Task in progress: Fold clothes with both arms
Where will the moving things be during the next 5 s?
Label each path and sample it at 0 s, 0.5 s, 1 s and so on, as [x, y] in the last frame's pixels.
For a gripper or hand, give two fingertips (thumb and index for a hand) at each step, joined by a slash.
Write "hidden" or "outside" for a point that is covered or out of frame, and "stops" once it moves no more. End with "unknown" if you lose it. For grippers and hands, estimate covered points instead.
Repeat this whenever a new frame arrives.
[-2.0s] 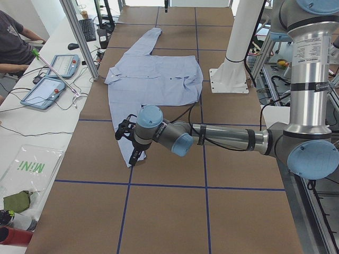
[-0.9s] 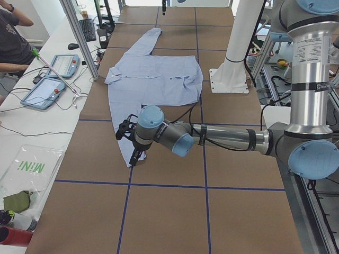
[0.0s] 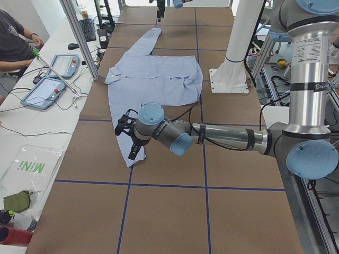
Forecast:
hand on the left: [33, 60]/[37, 61] [34, 56]/[38, 57] [36, 52]/[39, 53] [37, 49]/[41, 50] [36, 52]/[40, 53] [36, 55]/[39, 56] stops
robot's right gripper: [160, 22]/[163, 18] [157, 27]/[160, 23] [157, 29]/[160, 26] [158, 31]/[162, 28] [160, 31]/[162, 29] [160, 31]/[161, 29] [160, 29]/[160, 29] [150, 32]/[150, 32] [144, 49]/[144, 49] [140, 66]/[140, 66] [139, 74]/[139, 74]

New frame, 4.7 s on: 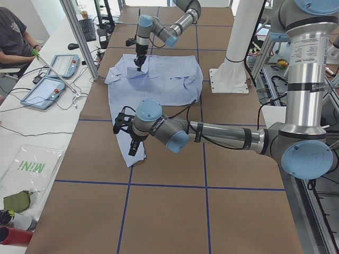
light blue shirt: [150, 90] [150, 90] [150, 90] [150, 90] [150, 90] [150, 90] [150, 90] [151, 89] [152, 85] [154, 82] [155, 80]
robot's left gripper: [131, 152]/[137, 135] [133, 151]/[139, 135] [133, 155]/[139, 139] [130, 163]/[133, 147] [138, 161]/[139, 147] [140, 162]/[141, 151] [140, 161]/[140, 155] [134, 144]/[134, 144] [129, 102]/[129, 102] [138, 65]/[138, 65] [146, 50]/[146, 50]
robot's right gripper: [139, 70]/[139, 70] [139, 76]/[139, 75] [136, 76]/[142, 73] [136, 62]/[144, 59] [137, 50]/[145, 48] [138, 46]/[145, 44] [138, 46]/[145, 44] [138, 44]/[145, 42] [138, 38]/[145, 36] [139, 29]/[145, 26] [139, 27]/[145, 25]

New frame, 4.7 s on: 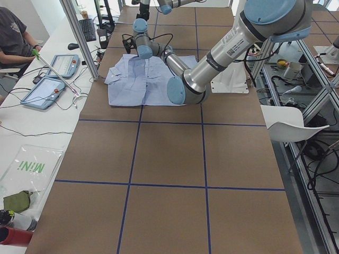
robot's left gripper: [141, 54]/[141, 54] [148, 50]/[148, 50] [151, 52]/[147, 42] [154, 68]/[152, 55] [155, 79]/[154, 66] [155, 82]/[154, 69] [156, 84]/[155, 71] [156, 84]/[155, 72] [158, 86]/[156, 73] [173, 93]/[171, 81] [188, 101]/[185, 91]
robot's right gripper: [139, 28]/[145, 25] [140, 27]/[146, 25] [144, 32]/[150, 30] [167, 47]/[172, 45] [190, 56]/[195, 52] [193, 56]/[198, 53] [194, 57]/[198, 54] [194, 57]/[197, 55] [195, 56]/[195, 56] [193, 55]/[193, 55] [193, 54]/[193, 54]

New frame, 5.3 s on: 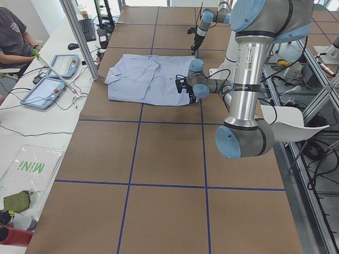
robot's left gripper: [190, 103]/[187, 93] [191, 103]/[188, 93] [191, 103]/[188, 93] [191, 102]/[188, 93] [191, 102]/[188, 93] [193, 103]/[189, 93] [194, 103]/[190, 94] [193, 102]/[190, 95] [193, 102]/[191, 99] [194, 102]/[192, 99] [194, 100]/[194, 100]

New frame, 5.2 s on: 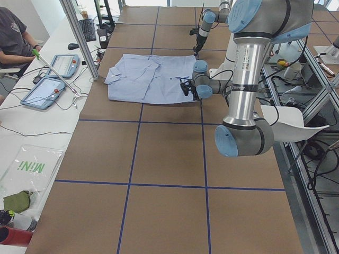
robot's left gripper: [195, 99]/[195, 99] [201, 92]/[201, 92] [198, 88]/[198, 88] [198, 89]/[197, 89] [197, 90]/[197, 90] [197, 90]/[197, 90] [197, 90]/[197, 90] [197, 90]/[197, 90] [197, 90]/[197, 90] [197, 89]/[197, 88] [187, 85]/[187, 85]
robot's right gripper: [195, 55]/[195, 55] [196, 47]/[196, 47] [196, 45]/[196, 45] [196, 54]/[197, 54] [196, 57]/[199, 55] [196, 58]/[200, 56] [197, 59]/[199, 57] [196, 59]/[199, 57] [197, 58]/[197, 58] [198, 53]/[198, 53] [190, 42]/[190, 42]

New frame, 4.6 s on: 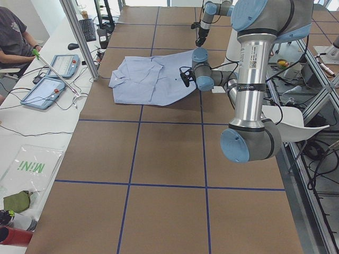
light blue shirt: [156, 79] [151, 78] [146, 78] [142, 78] [138, 77] [137, 78] [135, 78] stops
robot's left gripper: [197, 88]/[197, 88] [183, 83]/[183, 83] [158, 80]/[158, 80] [137, 86]/[137, 86] [124, 92]/[124, 92] [115, 94]/[114, 94] [113, 95]/[113, 95] [113, 98]/[112, 96] [111, 99]/[109, 93] [113, 97]/[111, 91] [113, 96]/[111, 90]
robot's right gripper: [198, 51]/[198, 51] [188, 40]/[188, 40] [169, 38]/[169, 38] [152, 36]/[152, 36] [140, 42]/[140, 42] [133, 48]/[133, 48] [132, 47]/[132, 47] [132, 49]/[132, 48] [130, 48]/[133, 47] [149, 50]/[153, 48] [157, 53]/[162, 50]

